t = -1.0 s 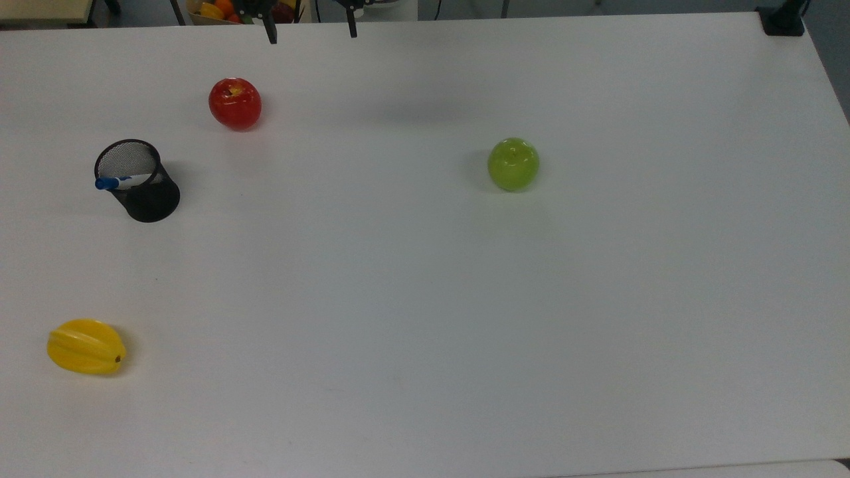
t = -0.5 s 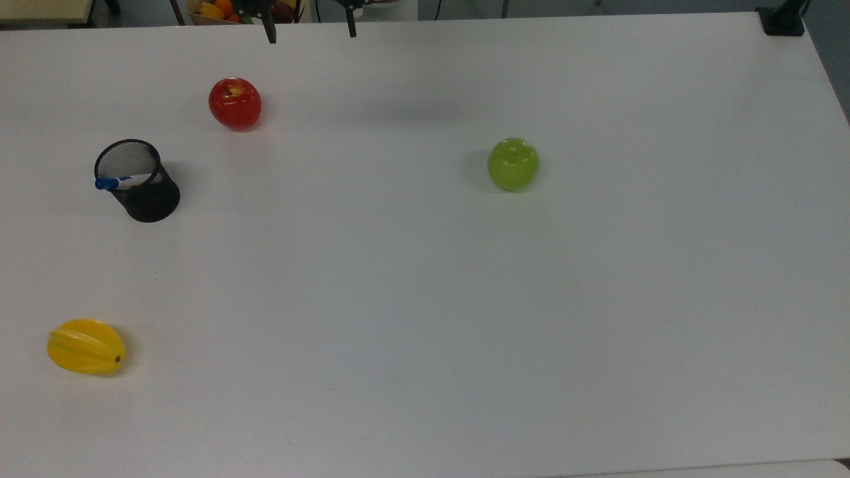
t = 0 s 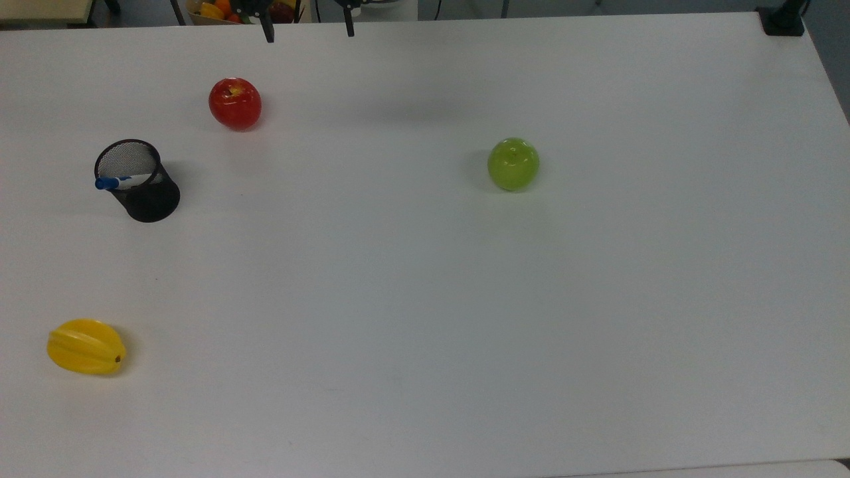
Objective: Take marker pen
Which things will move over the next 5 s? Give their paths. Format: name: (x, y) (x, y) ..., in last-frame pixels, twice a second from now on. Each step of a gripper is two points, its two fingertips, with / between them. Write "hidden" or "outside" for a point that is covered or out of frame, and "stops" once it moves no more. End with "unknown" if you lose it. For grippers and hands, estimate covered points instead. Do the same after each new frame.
blue and white marker pen: (133, 183) (133, 183) (133, 183) (133, 183) (133, 183) (133, 183) (133, 183) (131, 182) (118, 178) (94, 156) (87, 113)
black mesh pen holder: (137, 181) (137, 181) (137, 181) (137, 181) (137, 181) (137, 181) (137, 181) (137, 181) (113, 174) stops
gripper: (275, 40)/(348, 34) (263, 36)/(336, 31) (167, 26)/(245, 35) (79, 53)/(154, 72) (66, 117)/(118, 135) (80, 165)/(121, 179) (80, 172)/(115, 184) (82, 182)/(116, 193) (93, 188)/(105, 192) (62, 165)/(75, 170) (43, 104)/(57, 109)

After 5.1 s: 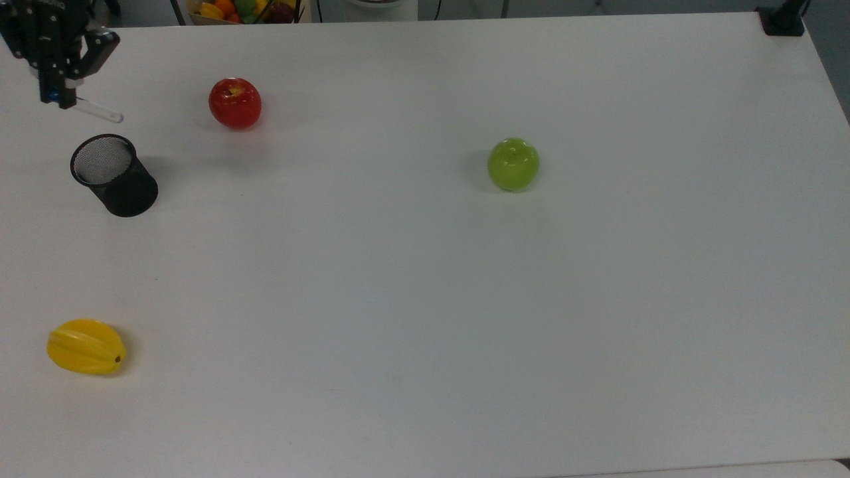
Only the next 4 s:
blue and white marker pen: (86, 108) (233, 116) (335, 137) (381, 170) (416, 194) (425, 212) (432, 216) stops
gripper: (54, 103)/(68, 107) (207, 122)/(221, 123) (331, 159)/(343, 159) (382, 197)/(394, 196) (419, 221)/(430, 220) (410, 239)/(455, 234) (395, 200)/(461, 191) (334, 83)/(406, 81) (295, 47)/(365, 49)

